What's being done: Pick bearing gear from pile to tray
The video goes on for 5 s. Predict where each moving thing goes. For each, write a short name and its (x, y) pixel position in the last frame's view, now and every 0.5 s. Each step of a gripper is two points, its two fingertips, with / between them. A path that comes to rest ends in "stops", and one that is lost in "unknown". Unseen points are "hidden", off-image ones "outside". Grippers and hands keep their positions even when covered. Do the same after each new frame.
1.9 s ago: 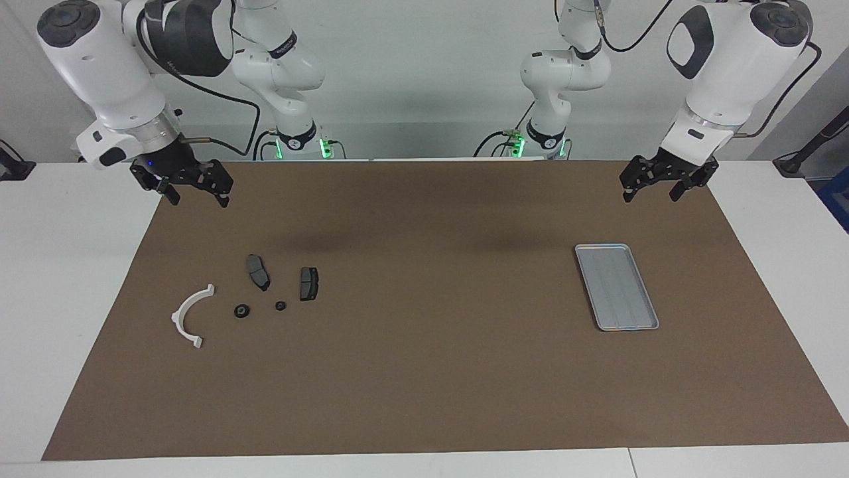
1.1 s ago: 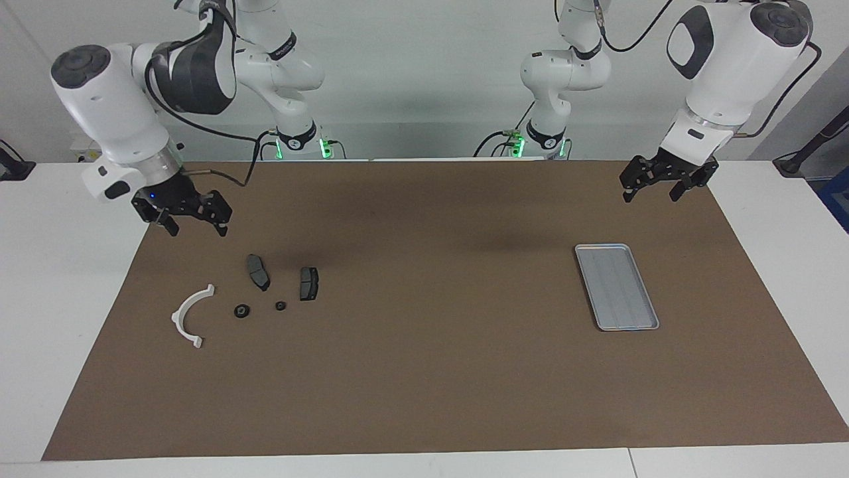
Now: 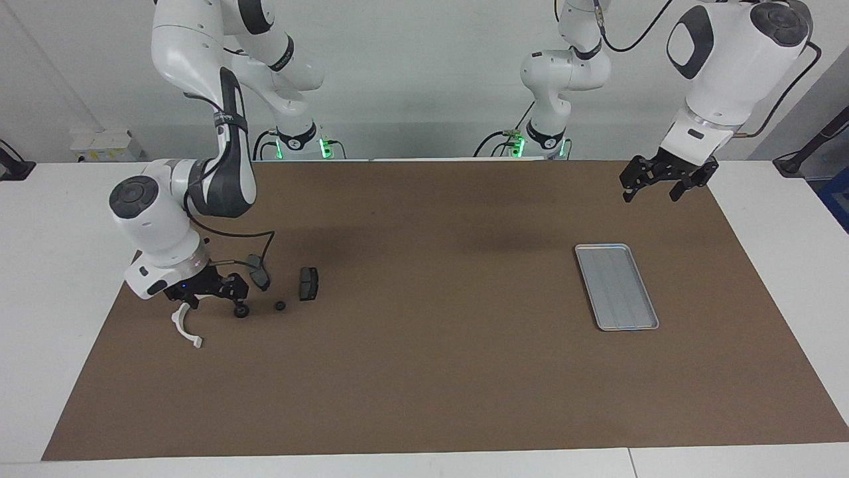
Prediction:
larger black bearing gear: (241, 311) (241, 311) (241, 311) (241, 311) (241, 311) (251, 308) (300, 294) (378, 276) (425, 276) (433, 280) (432, 280)
robot's right gripper: (203, 306)/(243, 304) (215, 305)/(254, 303) (221, 304)/(259, 302) (222, 308)/(259, 305) (226, 309)/(255, 308) (232, 311)/(246, 310) (244, 297)/(260, 297) (399, 270)/(414, 270) (427, 281)/(440, 281) (426, 280)/(438, 280) (401, 274)/(434, 276)

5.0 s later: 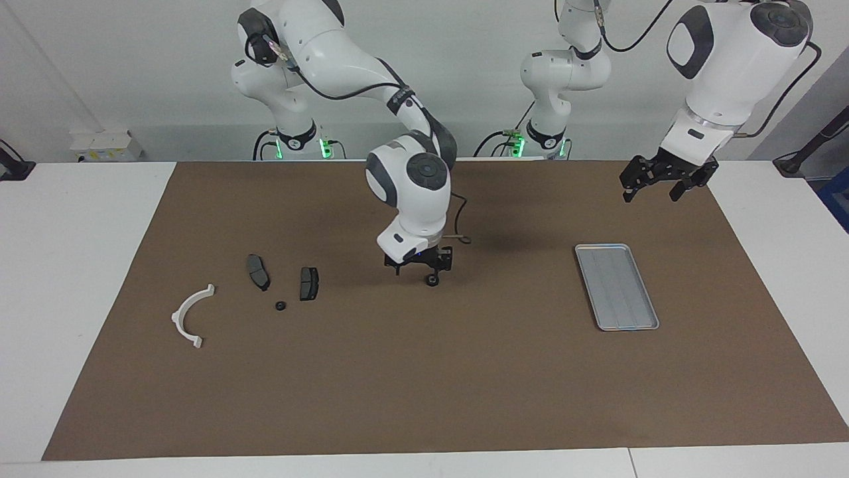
larger black bearing gear: (432, 280) (432, 280) (432, 280) (432, 280) (432, 280) (432, 280) (432, 280) (432, 280) (432, 280) (431, 280) (469, 270)
smaller black bearing gear: (280, 305) (280, 305) (280, 305) (280, 305) (280, 305) (280, 305) (280, 305) (280, 305) (280, 305) (275, 308) (264, 312)
robot's left gripper: (630, 198)/(673, 197) (630, 198)/(673, 197) (630, 198)/(673, 197) (606, 202)/(648, 197) (524, 218)/(562, 209) (448, 260)/(482, 247) (419, 284)/(449, 268) (417, 291)/(447, 275) (418, 291)/(447, 276) (423, 286)/(434, 280) (447, 283)/(458, 276)
robot's right gripper: (400, 274)/(433, 276) (278, 278)/(323, 277) (240, 304)/(284, 302) (243, 310)/(284, 306) (249, 304)/(289, 299) (253, 303)/(292, 298) (258, 301)/(293, 296) (261, 304)/(296, 299) (269, 304)/(290, 300) (273, 305)/(282, 304) (255, 309)/(265, 308)

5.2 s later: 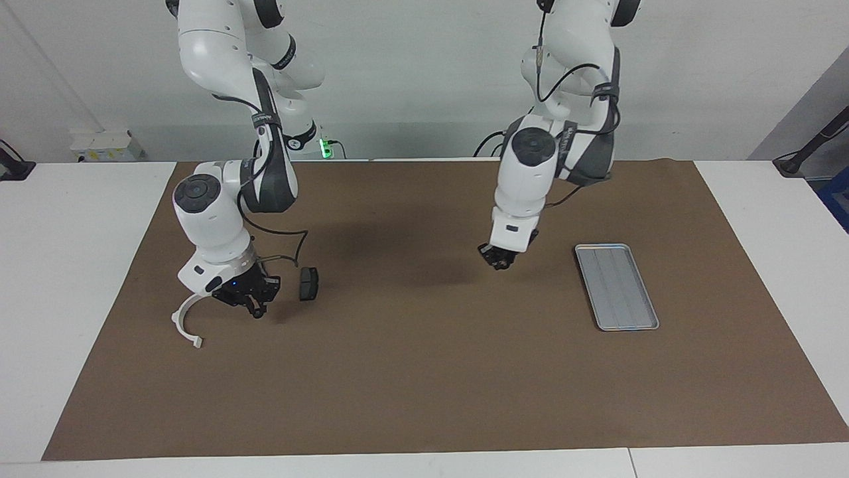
larger black bearing gear: (500, 263) (584, 251) (616, 257) (609, 262) stops
smaller black bearing gear: (257, 313) (332, 284) (416, 259) (433, 269) (435, 277) (434, 280) (434, 280) (434, 280) (434, 280) (434, 280) hidden
robot's left gripper: (494, 269)/(505, 263) (593, 253)/(606, 249) (607, 262)/(619, 260) (610, 265)/(622, 262) (604, 268)/(615, 265) (602, 268)/(614, 265) (602, 272)/(633, 265) (584, 278)/(616, 268) (519, 278)/(551, 266) (444, 302)/(477, 287) (432, 303)/(461, 288)
robot's right gripper: (253, 310)/(263, 309) (338, 276)/(348, 276) (422, 254)/(431, 254) (429, 270)/(437, 270) (430, 277)/(438, 277) (429, 279)/(437, 279) (375, 273)/(412, 278) (195, 283)/(247, 278) (142, 222)/(197, 222) (178, 207)/(226, 208) (215, 204)/(263, 202)

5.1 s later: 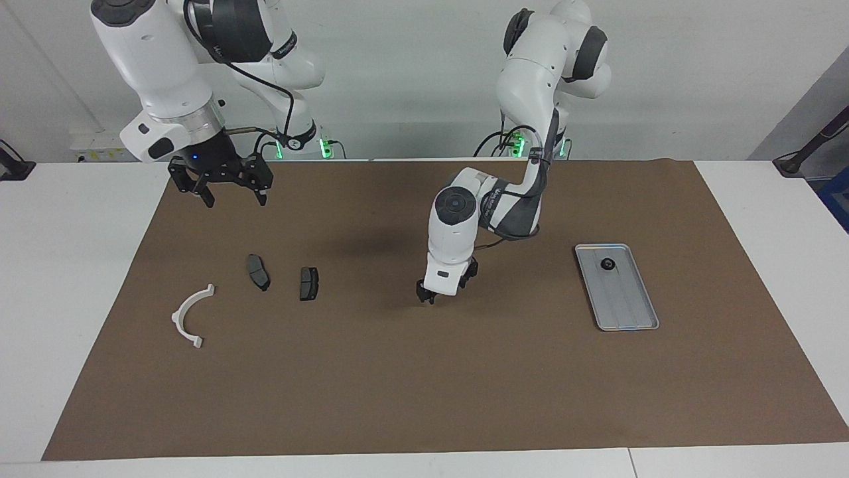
smaller black bearing gear: hidden hidden hidden hidden (491, 278) (538, 275) (603, 280) (619, 289) stops
robot's left gripper: (431, 302)/(459, 288) (422, 296)/(447, 283) (421, 293)/(444, 281) (425, 288)/(435, 282) (449, 285)/(456, 281) (571, 277)/(578, 274) (616, 288)/(623, 285) (619, 295)/(627, 292) (611, 296)/(619, 294) (608, 299)/(630, 292) (657, 247)/(690, 237)
robot's right gripper: (213, 203)/(261, 201) (215, 193)/(262, 192) (200, 178)/(249, 178) (194, 189)/(241, 189) (198, 186)/(244, 186) (197, 187)/(243, 187) (189, 186)/(235, 189) stops

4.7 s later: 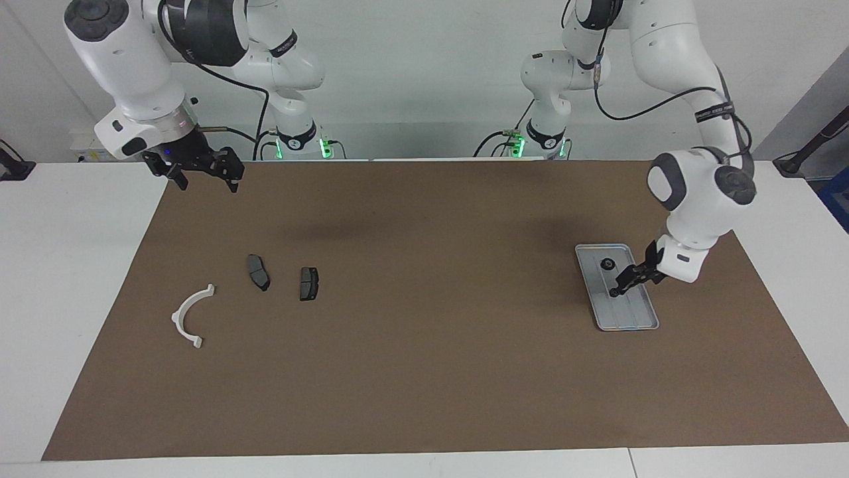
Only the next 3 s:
robot's left gripper: (627, 290)/(658, 280) (663, 194)/(697, 185) (659, 179)/(693, 171) (669, 183)/(706, 175) (668, 181)/(705, 174) (672, 175)/(711, 167) (665, 176)/(705, 170)

